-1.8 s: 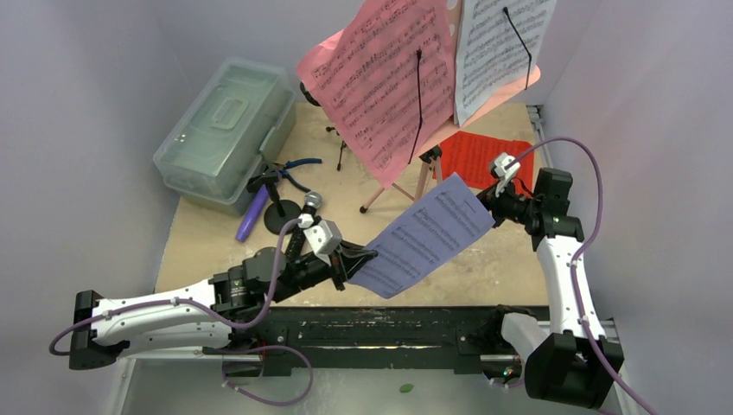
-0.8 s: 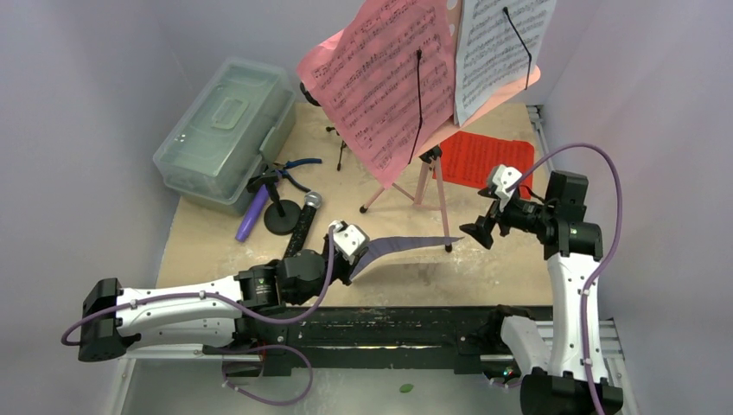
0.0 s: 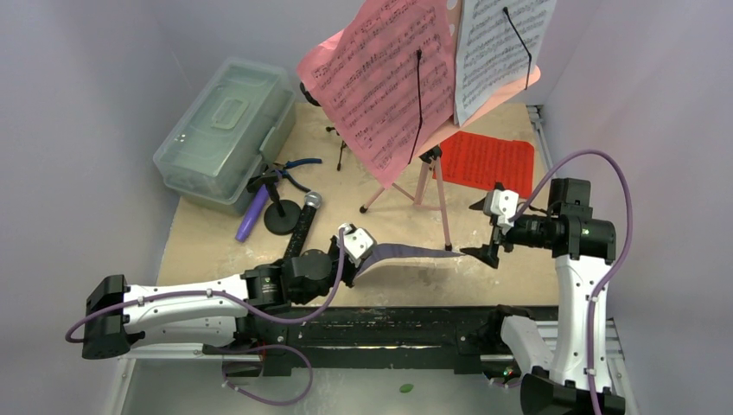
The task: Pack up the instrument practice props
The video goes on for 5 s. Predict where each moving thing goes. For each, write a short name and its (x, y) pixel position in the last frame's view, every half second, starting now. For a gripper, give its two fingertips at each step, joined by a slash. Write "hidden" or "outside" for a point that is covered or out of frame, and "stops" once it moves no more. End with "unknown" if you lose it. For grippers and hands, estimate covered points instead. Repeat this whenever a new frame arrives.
purple music sheet: (407, 252) (410, 250) (413, 250) (436, 237) (472, 203) (493, 168) (491, 150) (493, 143) stops
robot's left gripper: (371, 250)/(372, 251) (375, 251)/(375, 252) (383, 254)/(384, 255) (364, 232)/(389, 258) (333, 206)/(362, 236) (329, 213)/(354, 243) stops
robot's right gripper: (460, 248)/(470, 207) (454, 258)/(462, 216) (450, 253)/(452, 235) (467, 224)/(468, 223) (517, 190)/(518, 190) (531, 164)/(532, 164) (526, 148)/(527, 148) (516, 150)/(537, 153) (515, 152)/(533, 155) (487, 163)/(506, 160) (466, 192)/(486, 178)

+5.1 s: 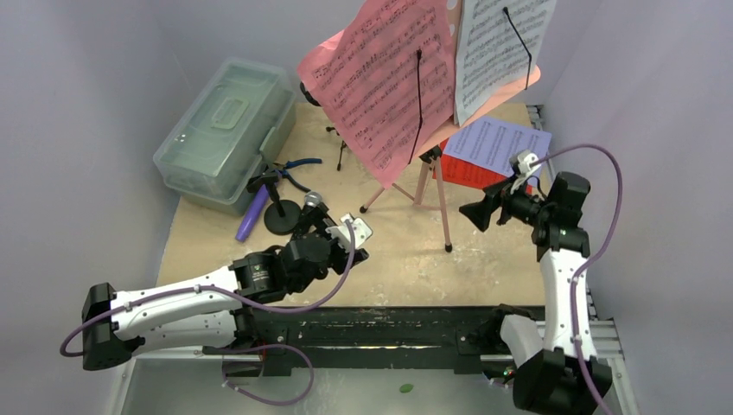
pink music sheet: (384, 84) (384, 84) (384, 84) (384, 84) (384, 84) (384, 84) (380, 82) (365, 87) (356, 132) (357, 186) (371, 230)
robot's left gripper: (327, 212)/(353, 242) (340, 221)/(365, 251) (356, 200)/(375, 224) (357, 174)/(374, 185) (370, 168)/(384, 175) (376, 156)/(385, 160) (378, 150)/(379, 150) (321, 146)/(322, 146) (291, 168)/(291, 169) (290, 207)/(291, 207) (332, 240)/(333, 240)

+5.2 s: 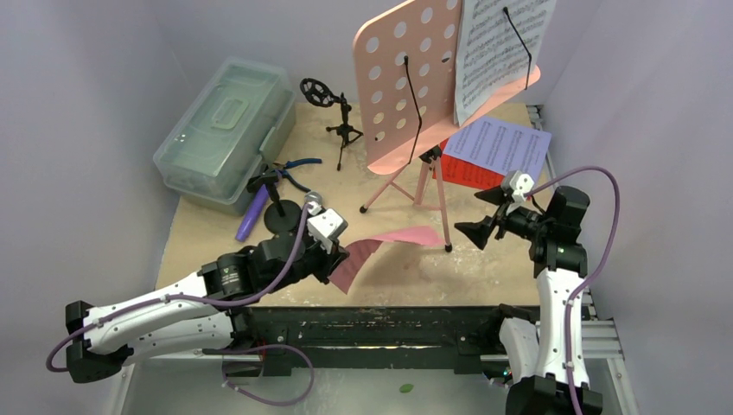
pink music sheet: (380, 246) (397, 267) (404, 264) (409, 256) (408, 252) (409, 247) (433, 229) (481, 202) (490, 185) (488, 169) (486, 160)
robot's left gripper: (348, 252)/(349, 253) (365, 250)/(365, 251) (378, 251)/(379, 252) (382, 244)/(383, 245) (386, 243)/(386, 244) (385, 244)/(386, 245) (357, 238)/(384, 250) (322, 218)/(354, 242) (307, 216)/(340, 238) stops
robot's right gripper: (455, 223)/(475, 194) (456, 232)/(471, 199) (449, 248)/(456, 210) (442, 264)/(445, 225) (443, 268)/(446, 229) (447, 238)/(448, 236) (466, 213)/(466, 212) (525, 175)/(526, 174) (520, 156)/(521, 156) (520, 150)/(528, 152) (511, 148)/(539, 153)

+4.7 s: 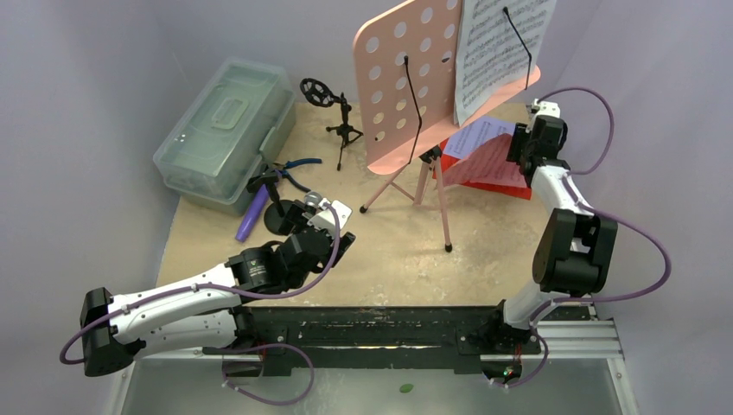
pink music sheet: (487, 164) (486, 158) (488, 164) (491, 173) (494, 185) stops
robot's right gripper: (515, 150)/(533, 153) (510, 148)/(541, 153) (516, 148)/(550, 151) (502, 159)/(533, 152) (497, 168)/(527, 155) (494, 178)/(525, 158) (470, 173)/(498, 139) (466, 145)/(500, 110) (458, 131)/(494, 100) (457, 118)/(489, 94) (459, 113)/(488, 93)

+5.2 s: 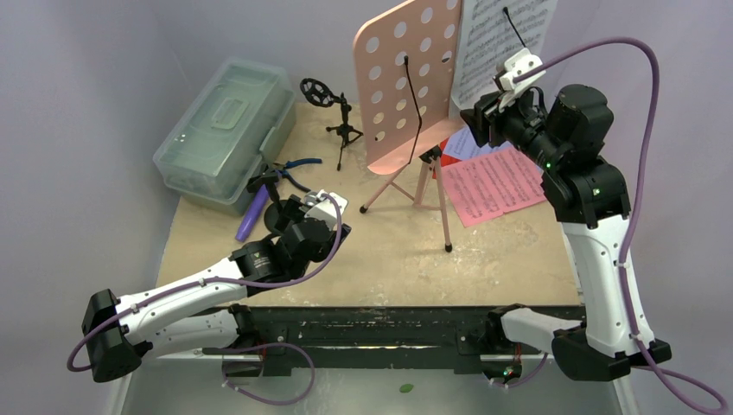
white music sheet: (500, 46) (500, 46) (498, 47) (491, 50) (484, 53) (464, 71) (460, 78) (460, 78) (460, 78) (460, 78) (466, 73)
white music sheet: hidden hidden hidden hidden (488, 48) (477, 48) stops
robot's right gripper: (464, 109)/(484, 95) (469, 106)/(480, 99) (458, 112)/(474, 99) (464, 107)/(465, 106) (449, 131)/(450, 130) (442, 166)/(442, 165) (441, 179)/(452, 157) (449, 214)/(467, 177) (444, 209)/(452, 183) (451, 193)/(446, 179) (461, 165)/(451, 156)

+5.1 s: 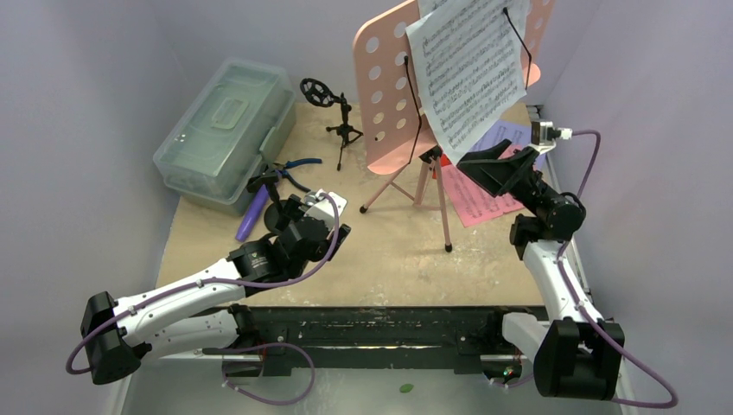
white music sheet: (467, 72) (467, 72) (465, 78) (460, 98) (438, 151) (422, 203) (450, 238) (489, 242) (500, 197) (498, 169) (488, 176)
robot's right gripper: (461, 162)/(451, 154) (465, 145)/(453, 142) (460, 141)/(459, 141) (458, 162)/(457, 162) (449, 201)/(449, 200) (463, 195)/(464, 194) (490, 203)/(491, 202) (532, 201)/(532, 200) (549, 181)/(550, 181) (547, 180)/(548, 180) (535, 180)/(536, 181)

